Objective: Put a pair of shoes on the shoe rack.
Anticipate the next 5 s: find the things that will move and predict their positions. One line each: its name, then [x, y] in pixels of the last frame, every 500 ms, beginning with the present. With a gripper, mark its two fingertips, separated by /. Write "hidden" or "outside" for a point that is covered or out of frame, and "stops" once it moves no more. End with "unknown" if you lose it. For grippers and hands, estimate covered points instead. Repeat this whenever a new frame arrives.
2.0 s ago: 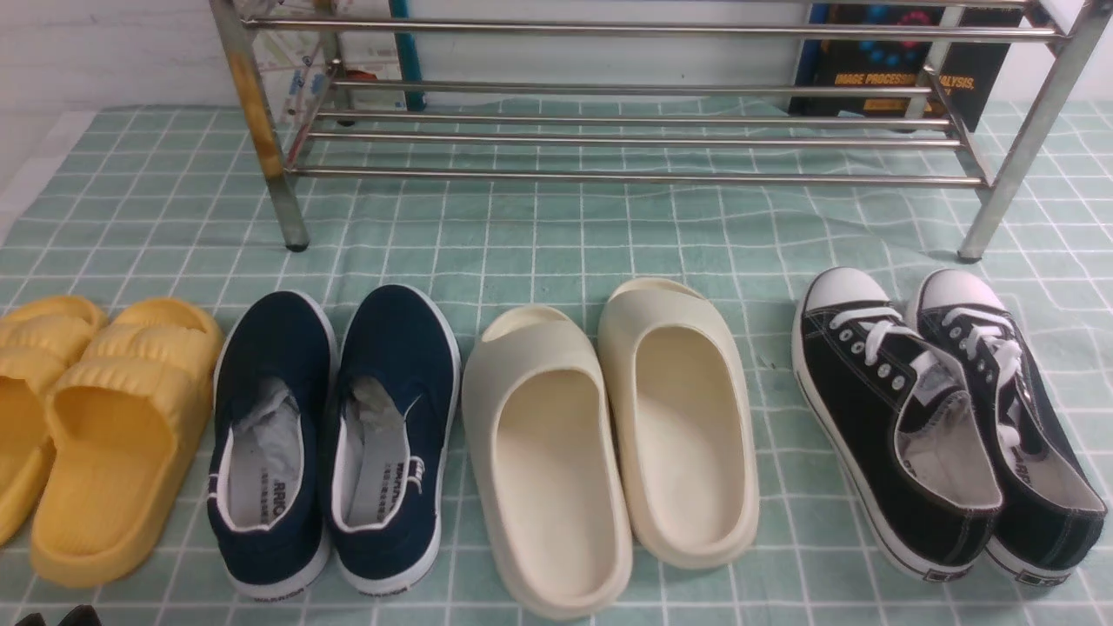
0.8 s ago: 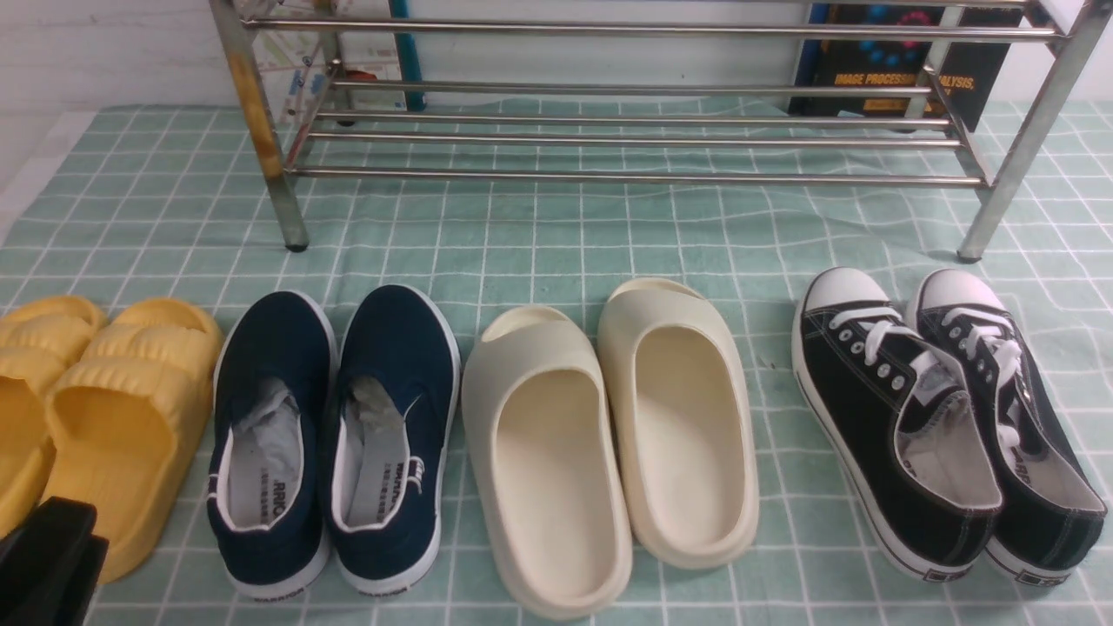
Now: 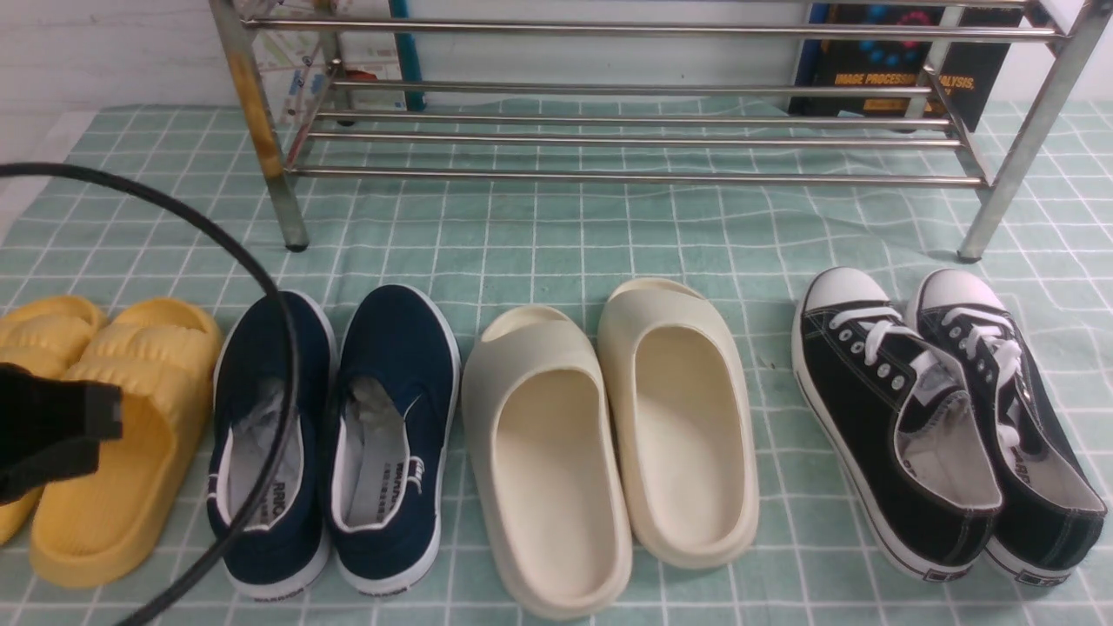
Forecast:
navy slip-on shoe: [275, 443] [275, 443] [275, 443] [274, 444] [274, 446] [274, 412] [298, 257] [379, 186] [381, 159] [383, 138] [383, 141]
robot's left gripper: [86, 446]/[86, 446] [148, 475]/[173, 472] [157, 481]/[226, 473] [236, 502]/[276, 494] [212, 494]/[263, 487] [213, 497]/[220, 497] [245, 287]/[250, 286] [351, 198]/[355, 197] [364, 157]/[367, 156] [353, 137]/[378, 131] [310, 51]/[337, 45]

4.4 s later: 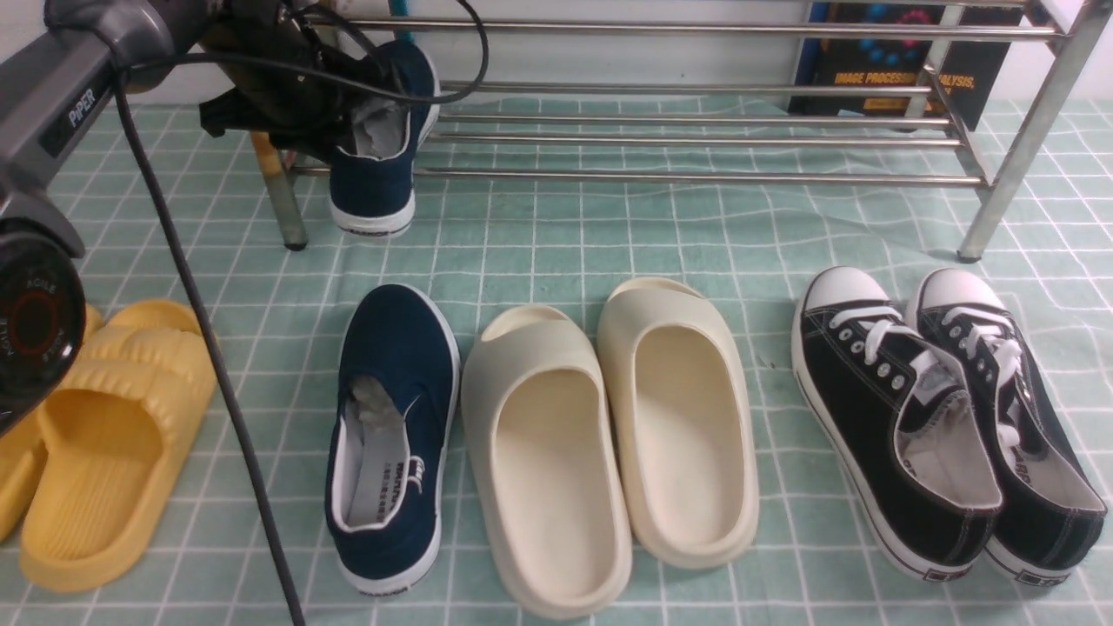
navy slip-on shoe: [383, 137] [383, 140] [383, 143] [381, 139] [377, 127] [373, 117] [366, 122] stops
navy slip-on shoe: [393, 438] [393, 438] [393, 438] [393, 438] [393, 438] [393, 438] [393, 438] [393, 438] [393, 438] [394, 399] [408, 265]
robot's left gripper: [357, 145]/[376, 141] [307, 47]/[337, 40] [427, 215]/[439, 215] [401, 216]/[413, 216] [390, 184]/[405, 184] [351, 177]/[396, 175] [312, 127]/[364, 124] [299, 337]/[345, 334] [311, 519]/[357, 513] [350, 525]/[380, 521] [366, 314]/[368, 313]

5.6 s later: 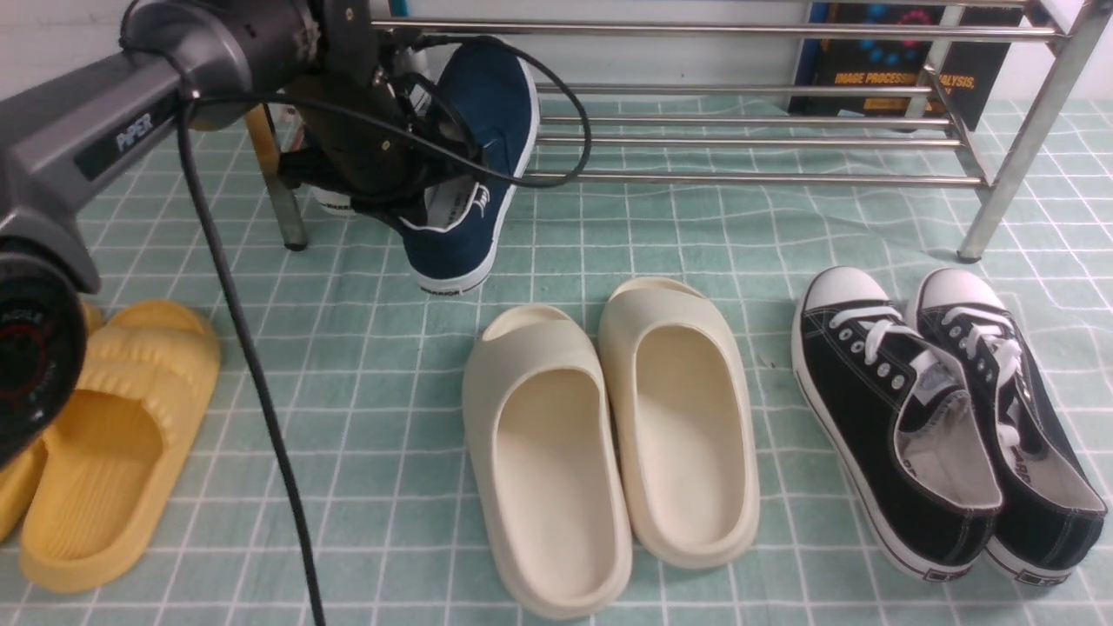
navy slip-on shoe: [470, 165] [464, 123] [473, 142] [475, 146] [475, 146] [481, 140] [495, 125] stops
robot's left gripper: [438, 218]/[440, 218] [444, 174]/[448, 173] [427, 143]/[459, 139] [395, 104]/[419, 102] [462, 263]/[469, 264] [464, 244]/[472, 245] [446, 189]/[455, 190] [411, 136]/[445, 140] outside outside outside

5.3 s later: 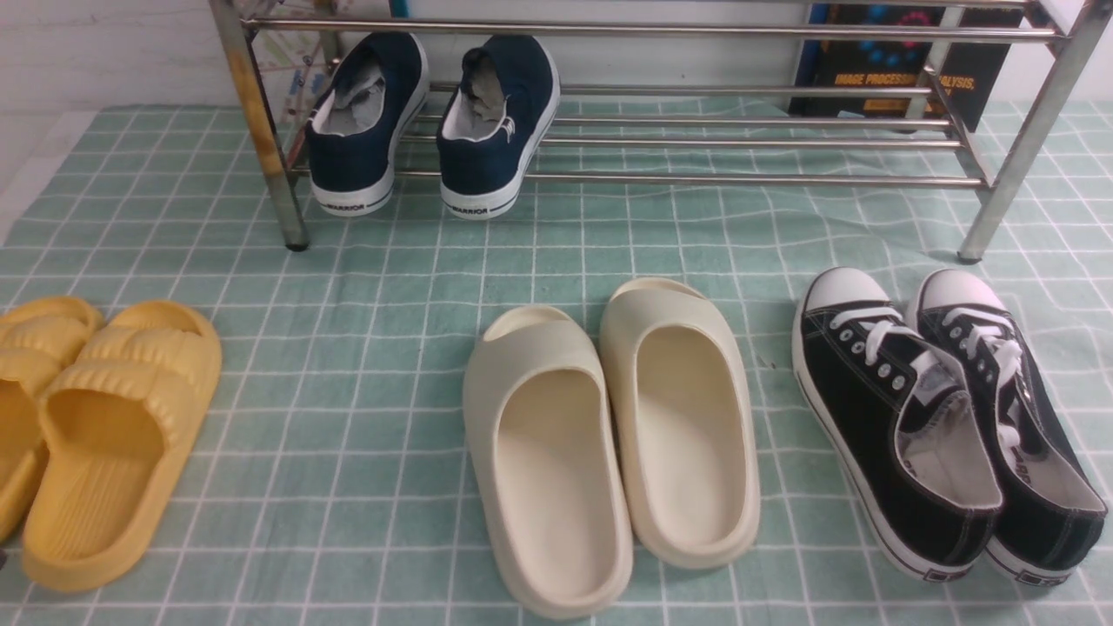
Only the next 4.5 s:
robot's left gripper: outside [2, 549]/[2, 549] outside outside outside stops

